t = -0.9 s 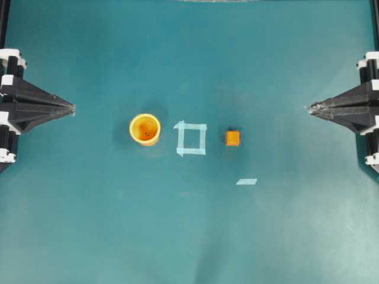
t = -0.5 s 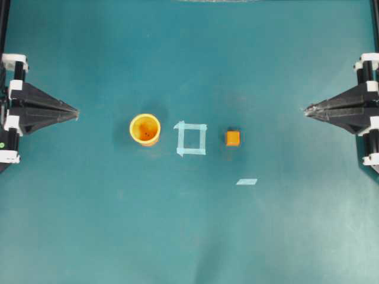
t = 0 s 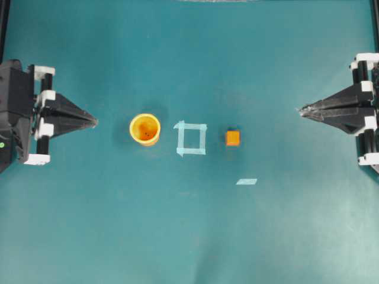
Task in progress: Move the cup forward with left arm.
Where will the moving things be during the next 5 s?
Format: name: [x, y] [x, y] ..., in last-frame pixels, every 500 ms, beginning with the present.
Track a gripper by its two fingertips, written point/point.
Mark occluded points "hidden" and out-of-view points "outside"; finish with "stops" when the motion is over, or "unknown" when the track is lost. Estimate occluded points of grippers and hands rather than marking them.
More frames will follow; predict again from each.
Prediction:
orange cup: [145, 130] [145, 130] [145, 130] [145, 130] [146, 130] [149, 130] [149, 136] [147, 158] [142, 190] [135, 225] [128, 260]
robot's left gripper: [99, 118]/[99, 125] [102, 103]/[101, 144] [114, 107]/[113, 146] [134, 115]/[134, 151] [144, 111]/[145, 146] [156, 110]/[157, 145] [159, 122]/[159, 151] [159, 141]/[156, 172] [157, 183]/[147, 214] [150, 232]/[134, 263] [145, 259]/outside

